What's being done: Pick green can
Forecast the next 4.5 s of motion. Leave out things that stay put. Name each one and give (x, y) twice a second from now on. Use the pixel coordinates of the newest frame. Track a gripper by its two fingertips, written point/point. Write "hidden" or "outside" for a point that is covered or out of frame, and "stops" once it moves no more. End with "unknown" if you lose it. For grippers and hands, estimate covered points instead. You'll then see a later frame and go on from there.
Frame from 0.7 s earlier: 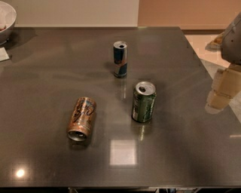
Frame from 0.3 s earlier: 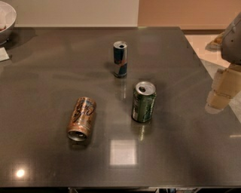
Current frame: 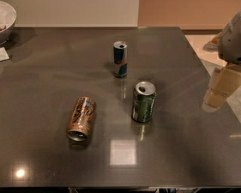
green soda can: (143, 102) (143, 102) (143, 102) (143, 102) (143, 102) (143, 102) (143, 102) (147, 97) (150, 92) (153, 89)
robot gripper: (207, 109)/(204, 48) (192, 111)/(190, 54) (176, 116)/(175, 61) (162, 123)/(161, 69) (154, 125)/(155, 73) (148, 121)/(151, 77) (141, 109)/(144, 86) (144, 104)/(148, 81) (147, 99)/(152, 75) (149, 95)/(154, 72)

